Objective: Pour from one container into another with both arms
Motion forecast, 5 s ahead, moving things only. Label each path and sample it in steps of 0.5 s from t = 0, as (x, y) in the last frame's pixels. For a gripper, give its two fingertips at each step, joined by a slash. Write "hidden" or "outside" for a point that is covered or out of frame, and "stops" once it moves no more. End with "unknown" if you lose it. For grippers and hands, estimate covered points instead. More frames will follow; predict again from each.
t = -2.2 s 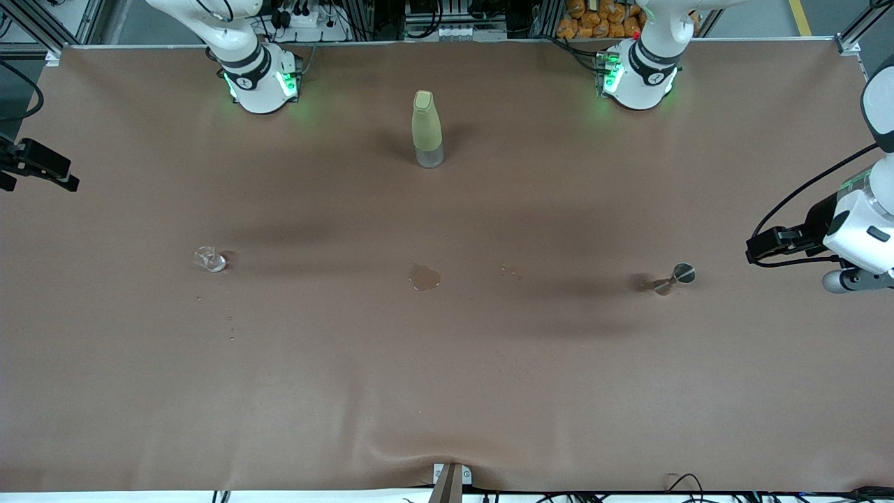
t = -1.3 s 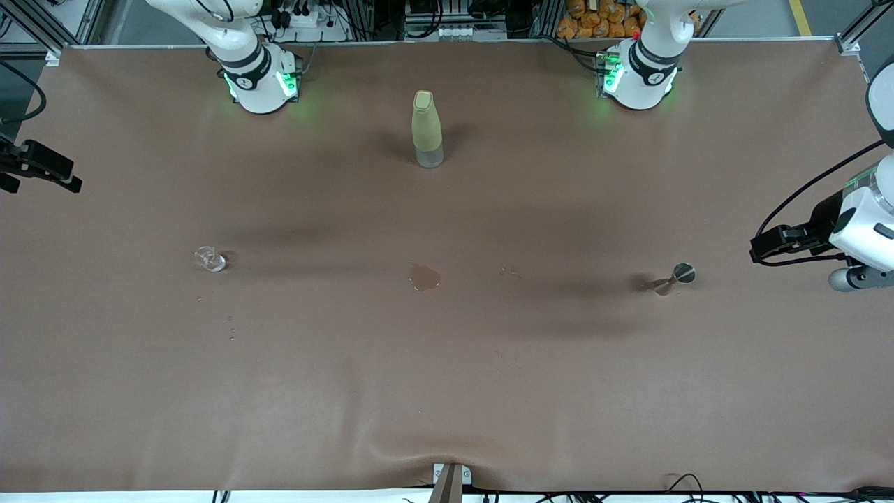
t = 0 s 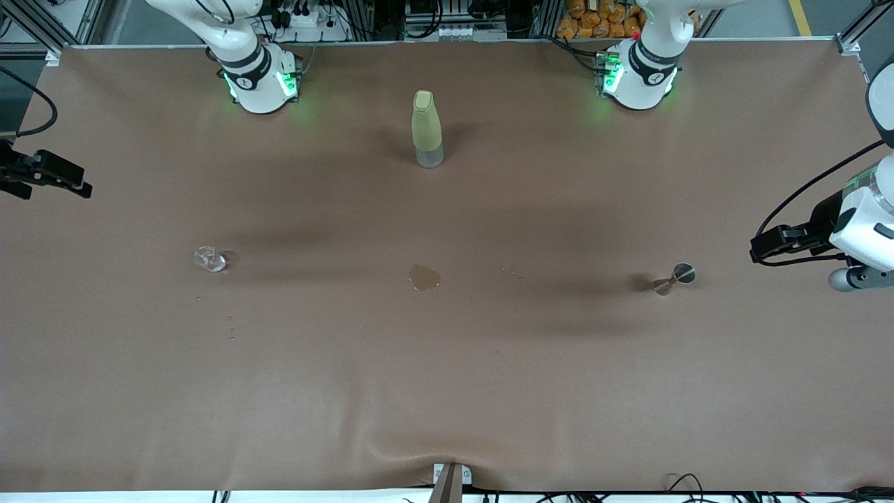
robot's left gripper: (755, 258)/(808, 251) (754, 257)/(808, 250) (753, 256)/(806, 249) (749, 249)/(804, 249) (742, 241)/(789, 257) (746, 249)/(775, 279) (726, 255)/(738, 296) (715, 255)/(715, 298) (705, 255)/(703, 294) (688, 255)/(685, 292) (678, 260)/(677, 297)
robot's right gripper: (32, 194)/(88, 193) (34, 196)/(89, 193) (40, 219)/(88, 202) (65, 247)/(90, 214) (97, 265)/(109, 225) (148, 276)/(155, 238) (172, 282)/(180, 245) (194, 278)/(200, 243) (206, 276)/(210, 241) (213, 276)/(216, 245) (214, 274)/(217, 249)

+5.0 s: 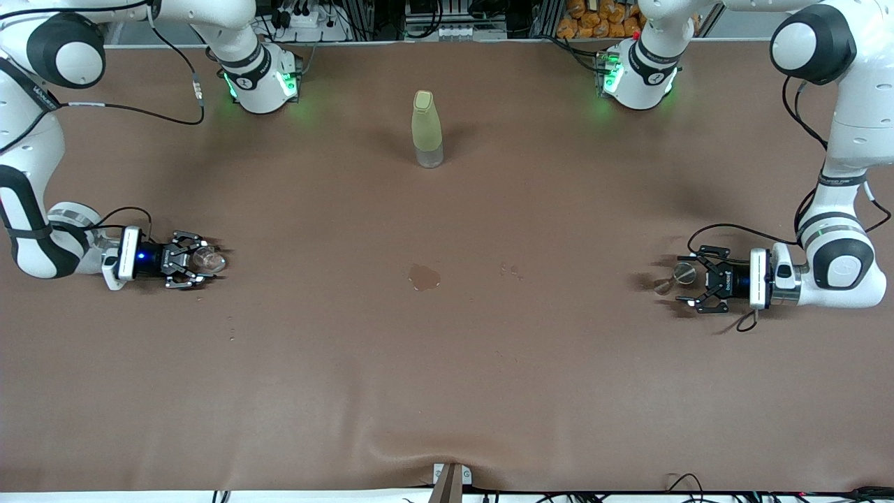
small clear glass: (211, 260) (211, 260) (211, 260) (212, 262) (224, 277) (261, 297) (297, 303) (341, 302) (352, 295) (375, 280) (419, 258)
metal jigger: (675, 279) (675, 279) (675, 279) (675, 279) (675, 280) (675, 283) (664, 291) (615, 298) (552, 303) (494, 295) (455, 284)
robot's left gripper: (677, 260)/(676, 297) (672, 262)/(671, 298) (664, 266)/(663, 298) (666, 267)/(666, 297) (665, 272)/(665, 293) (664, 279)/(664, 287) (656, 287)/(655, 296) (602, 293)/(601, 302) (539, 302)/(539, 311) (482, 294)/(481, 303) (442, 282)/(442, 290)
robot's right gripper: (214, 274)/(217, 249) (213, 273)/(216, 246) (211, 271)/(214, 248) (214, 267)/(216, 248) (225, 287)/(225, 267) (267, 308)/(267, 286) (304, 314)/(304, 292) (350, 312)/(349, 290) (360, 308)/(361, 285) (381, 294)/(383, 269) (434, 269)/(436, 244)

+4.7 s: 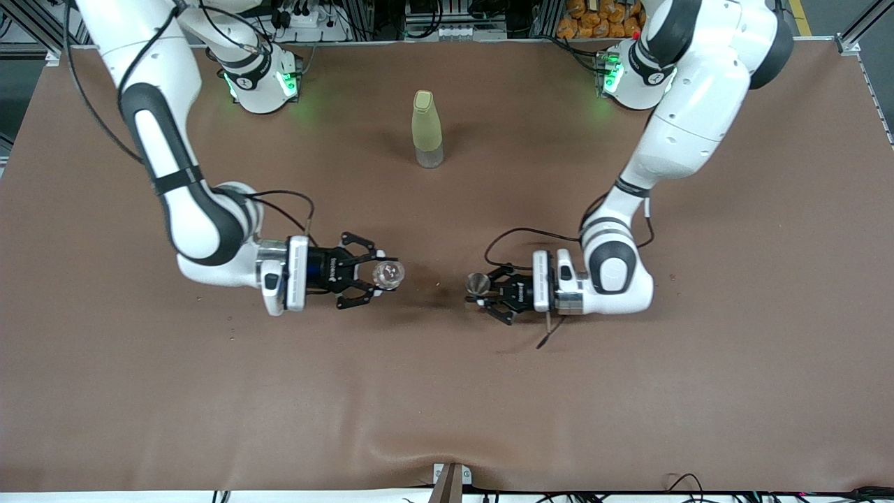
small clear glass: (388, 274) (435, 250) (431, 251) (445, 244) (447, 245) (447, 247) stops
metal jigger: (476, 291) (443, 280) stops
robot's left gripper: (465, 289)/(464, 298) (434, 278)/(433, 286) stops
robot's right gripper: (398, 287)/(400, 262) (446, 261)/(449, 236) (438, 261)/(442, 240) (456, 251)/(461, 234) (455, 253)/(459, 237) (454, 255)/(458, 241) (455, 256)/(459, 244) (456, 257)/(459, 246) (455, 259)/(458, 251) stops

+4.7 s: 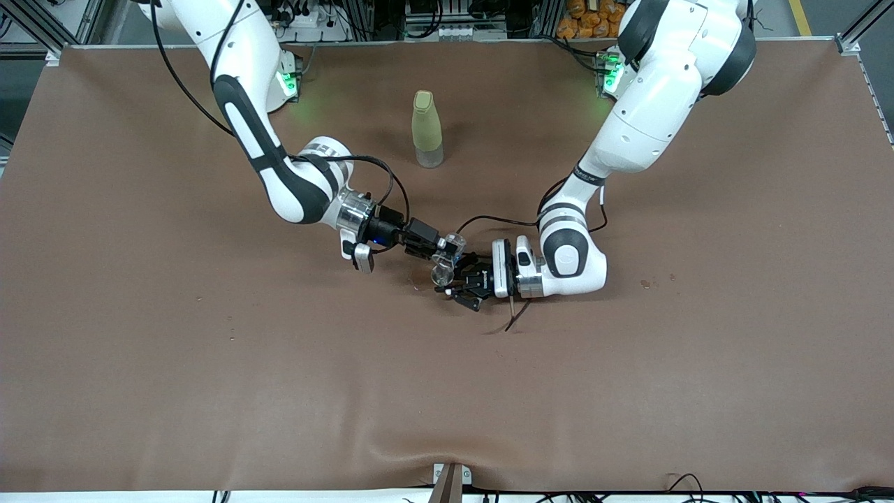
small clear glass: (448, 251) (448, 253) (447, 255) (448, 257) (450, 257) (424, 270) (384, 280) (307, 271) (230, 261) (216, 258) (216, 256)
metal jigger: (441, 279) (442, 280) (443, 281) (443, 281) (443, 282) (451, 289) (468, 293) (518, 286) (568, 279) (607, 274) (643, 270)
robot's left gripper: (434, 281)/(434, 289) (434, 281)/(434, 289) (434, 281)/(434, 289) (434, 281)/(434, 289) (435, 282)/(435, 290) (436, 284)/(436, 292) (459, 297)/(459, 306) (496, 291)/(496, 300) (557, 277)/(556, 285) (624, 271)/(625, 279) (666, 268)/(668, 277)
robot's right gripper: (455, 259)/(458, 252) (452, 262)/(455, 256) (453, 263)/(455, 260) (454, 263)/(456, 262) (455, 262)/(456, 262) (449, 269)/(452, 266) (388, 293)/(390, 284) (283, 278)/(280, 261) (229, 268)/(227, 248) (199, 267)/(202, 247) (208, 261)/(210, 243)

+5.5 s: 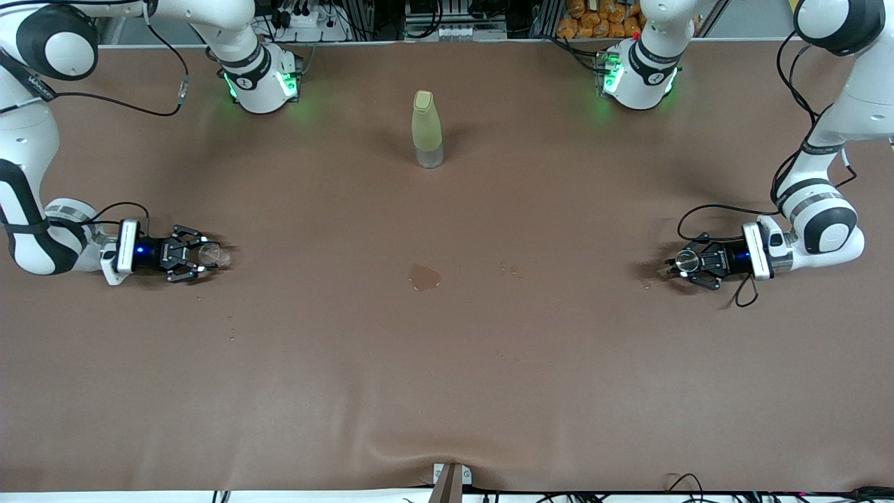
robot's left gripper: (666, 264)/(668, 272) (665, 260)/(668, 276) (668, 251)/(675, 284) (706, 253)/(711, 291) (760, 242)/(768, 283) (790, 237)/(812, 278) (777, 227)/(816, 259) (743, 231)/(793, 233) (710, 234)/(761, 226) (717, 250)/(767, 241) (717, 257)/(767, 246)
robot's right gripper: (215, 264)/(217, 244) (205, 271)/(206, 234) (172, 278)/(166, 238) (146, 281)/(139, 238) (131, 268)/(151, 236) (92, 252)/(136, 241) (75, 224)/(127, 221) (57, 200)/(113, 196) (31, 191)/(89, 189) (25, 183)/(82, 183) (19, 181)/(77, 182)

